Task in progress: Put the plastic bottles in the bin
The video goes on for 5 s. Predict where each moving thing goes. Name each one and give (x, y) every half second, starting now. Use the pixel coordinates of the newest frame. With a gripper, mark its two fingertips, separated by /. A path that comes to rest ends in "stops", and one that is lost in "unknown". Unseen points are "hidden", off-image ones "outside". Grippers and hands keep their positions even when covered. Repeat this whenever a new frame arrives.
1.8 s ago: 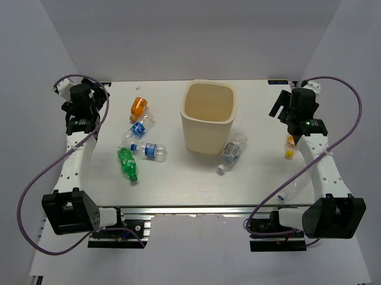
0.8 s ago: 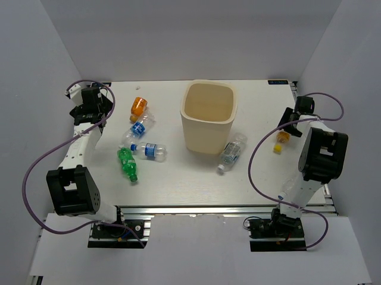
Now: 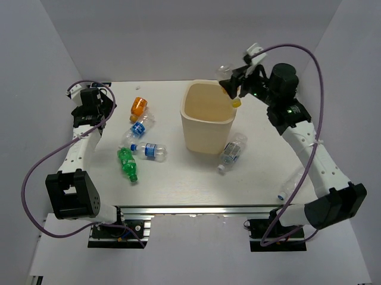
small bottle with yellow cap: (229, 85) (218, 109) hidden hidden hidden hidden hidden hidden hidden (207, 119) (207, 119)
clear bottle with white cap and pale label: (232, 153) (232, 153) (232, 153) (232, 153) (232, 153) (233, 152) (257, 111) (220, 73) (206, 100) (199, 119) (199, 119)
robot's left gripper: (95, 118)/(109, 104) (95, 118)/(110, 104) (98, 115)/(112, 102) (99, 114)/(113, 101) (99, 116)/(114, 103) (99, 116)/(114, 103) (100, 117)/(114, 104) (106, 122)/(119, 108) (142, 146)/(156, 134) (144, 159)/(158, 146) (147, 155)/(155, 146)
robot's right gripper: (219, 81)/(231, 71) (196, 87)/(210, 72) (257, 89)/(278, 92) (252, 128)/(268, 137) (233, 137)/(247, 146) (230, 141)/(240, 147) (257, 102)/(271, 109) (210, 65)/(225, 55) (205, 76)/(224, 66) (237, 85)/(258, 82) (252, 98)/(272, 101)

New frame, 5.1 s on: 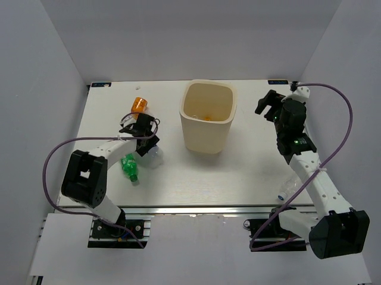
clear bottle with blue cap and blue label: (150, 152) (152, 82) (204, 81) (219, 113) (221, 116) stops
clear unlabeled bottle: (293, 186) (293, 186) (293, 186) (293, 186) (290, 183) (294, 135) (249, 104) (213, 95) (206, 110) stops
green bottle: (128, 164) (127, 164) (127, 164) (127, 164) (127, 164) (127, 164) (127, 164) (127, 164) (127, 164) (125, 159) (143, 99)
robot's left gripper: (146, 150)/(155, 142) (149, 84)/(160, 78) (201, 82)/(213, 84) (203, 76)/(222, 81) (137, 70)/(155, 64) (111, 95)/(126, 82) (106, 125)/(120, 110) (109, 158)/(123, 143) (118, 165)/(131, 152) (118, 164)/(127, 155) (122, 92)/(131, 83)
robot's right gripper: (261, 100)/(280, 106) (273, 117)/(289, 128) (297, 143)/(311, 158) (303, 156)/(316, 173) (292, 169)/(303, 183) (292, 124)/(302, 132) (224, 64)/(236, 57) (201, 77)/(217, 66) (244, 77)/(265, 75) (272, 105)/(288, 113) (274, 108)/(290, 116)

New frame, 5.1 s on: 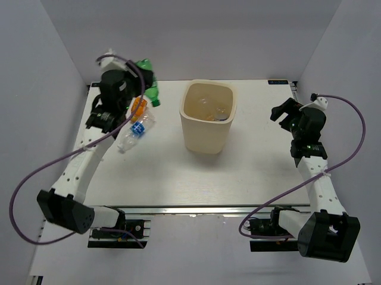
green bottle: (149, 82) (201, 104) (219, 120) (219, 121) (219, 121) (219, 121) (219, 121) (219, 121) (219, 121) hidden hidden
long clear bottle with blue label: (138, 129) (138, 129) (138, 129) (138, 129) (138, 130) (138, 130) (160, 95) (188, 88) (206, 110) (201, 113) (201, 112)
orange bottle: (138, 109) hidden (138, 109) (138, 109) (138, 108) (126, 104) (100, 105) (84, 108) (78, 112) stops
robot's left gripper: (141, 79)/(152, 72) (200, 74)/(216, 75) (160, 72)/(181, 75) (127, 114)/(143, 114) (130, 127)/(145, 126) (136, 133)/(144, 132) (146, 101)/(154, 102) (194, 67)/(202, 71) (207, 83)/(220, 90) (132, 69)/(150, 65) (84, 103)/(102, 99)
robot's right gripper: (274, 108)/(290, 117) (277, 109)/(294, 117) (276, 111)/(293, 119) (275, 112)/(292, 120) (271, 115)/(288, 123) (273, 115)/(290, 122) (272, 115)/(289, 122) (272, 115)/(289, 123) (273, 117)/(290, 124) (273, 117)/(290, 124) (274, 119)/(291, 127)

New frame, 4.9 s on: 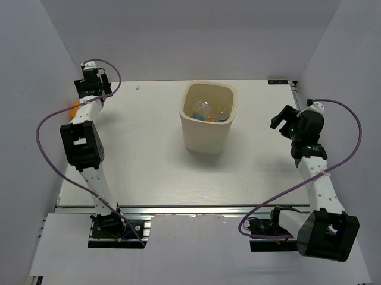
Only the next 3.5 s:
orange bottle: (76, 112) (75, 112) hidden hidden (143, 60) (206, 80) (216, 115) (221, 116)
robot's left gripper: (86, 97)/(104, 92) (73, 106)/(90, 105) (70, 112)/(85, 111) (71, 110)/(84, 107) (140, 58)/(154, 59) (204, 72)/(215, 80) (207, 78)/(222, 86) (117, 82)/(133, 74)

